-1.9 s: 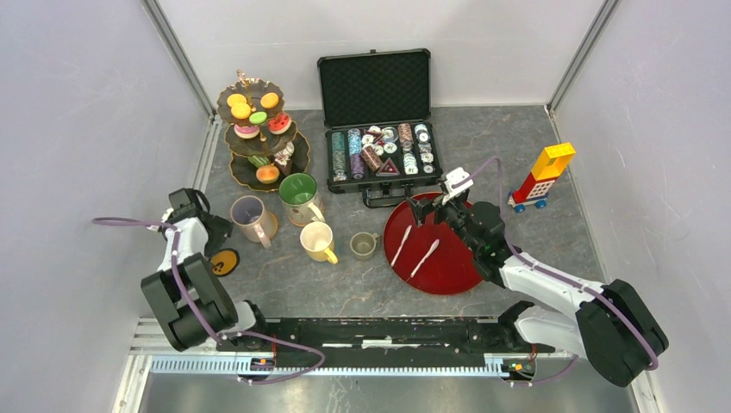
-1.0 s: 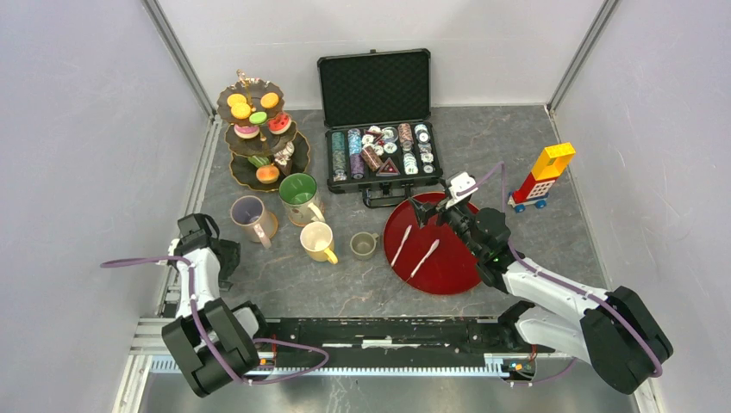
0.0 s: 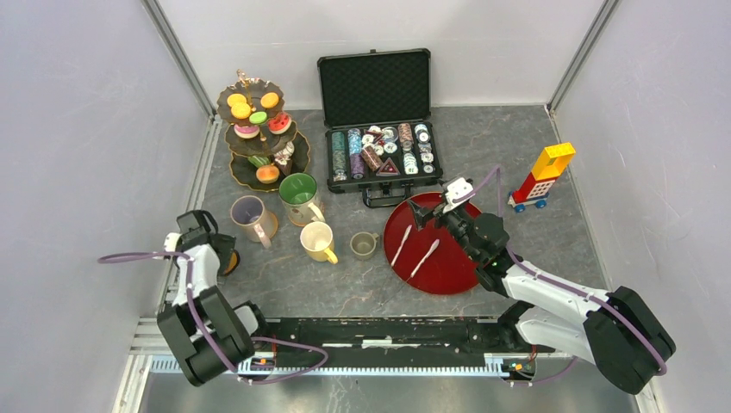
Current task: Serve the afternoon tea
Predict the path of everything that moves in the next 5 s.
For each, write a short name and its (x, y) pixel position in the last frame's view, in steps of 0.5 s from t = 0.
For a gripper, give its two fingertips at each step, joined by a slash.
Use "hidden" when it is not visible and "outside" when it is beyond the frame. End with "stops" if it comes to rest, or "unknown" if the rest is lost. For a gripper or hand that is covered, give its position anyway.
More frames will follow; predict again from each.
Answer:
robot's left gripper: (223, 276)/(230, 251) (209, 265)/(222, 235) (197, 268)/(212, 244) (212, 271)/(227, 250) (216, 281)/(233, 254) (213, 295)/(218, 266) (238, 287)/(243, 262) (211, 280)/(221, 249) (196, 285)/(197, 254) (199, 276)/(198, 252) (215, 265)/(217, 244)
robot's right gripper: (407, 199)/(437, 180) (408, 198)/(438, 180) (409, 198)/(439, 180) (409, 199)/(439, 180) (409, 198)/(439, 180) (409, 199)/(440, 180) (409, 199)/(440, 180) (406, 199)/(435, 180) (388, 200)/(413, 178) (392, 202)/(416, 179) (383, 199)/(407, 177)

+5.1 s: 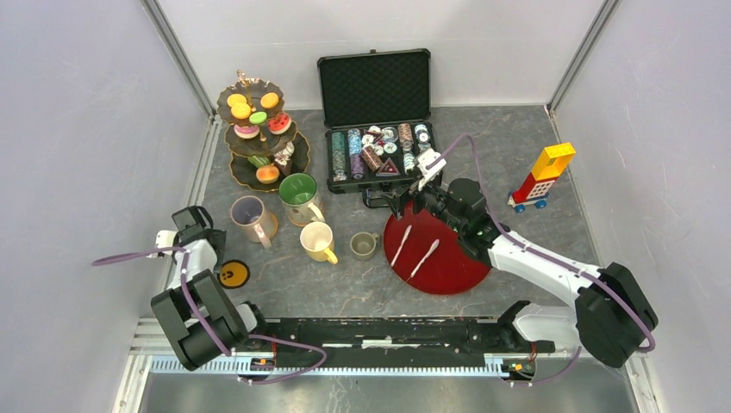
orange coaster with black rim: (233, 274) (241, 282) (249, 290) (264, 285) (273, 279) (284, 277) stops
robot's left gripper: (218, 264)/(221, 243) (231, 283)/(237, 258) (225, 302)/(231, 272) (248, 294)/(254, 265) (258, 291)/(263, 266) (268, 283)/(272, 261) (260, 288)/(264, 259) (242, 266)/(253, 238) (224, 201)/(250, 185) (236, 191)/(266, 184) (234, 195)/(264, 188)
robot's right gripper: (382, 193)/(407, 171) (385, 201)/(410, 178) (389, 202)/(414, 180) (390, 201)/(415, 179) (390, 200)/(415, 178) (390, 200)/(416, 178) (390, 203)/(414, 182) (374, 210)/(399, 190) (363, 234)/(387, 226) (366, 243)/(377, 240) (378, 235)/(378, 235)

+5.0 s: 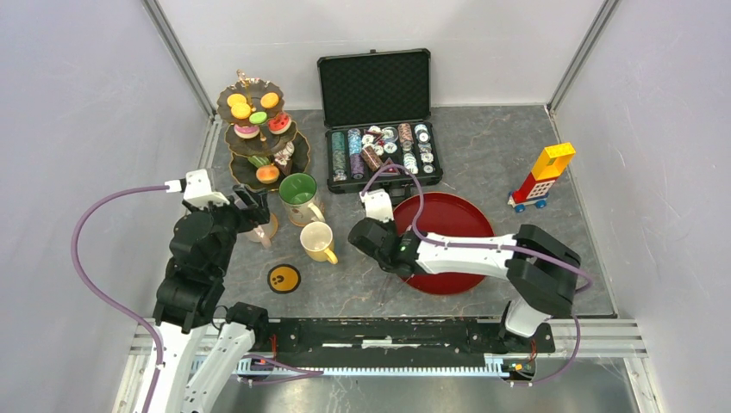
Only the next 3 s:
robot's left gripper: (233, 195)/(264, 188) (198, 208)/(232, 190) (180, 220)/(212, 195) (182, 220)/(214, 195) (184, 218)/(216, 195) (185, 218)/(217, 195) (196, 212)/(229, 192)
robot's right gripper: (379, 234)/(379, 234) (330, 222)/(330, 222) (288, 257)/(288, 257) (281, 262)/(281, 261) (287, 263)/(289, 261) (280, 264)/(288, 255) (298, 254)/(321, 230)

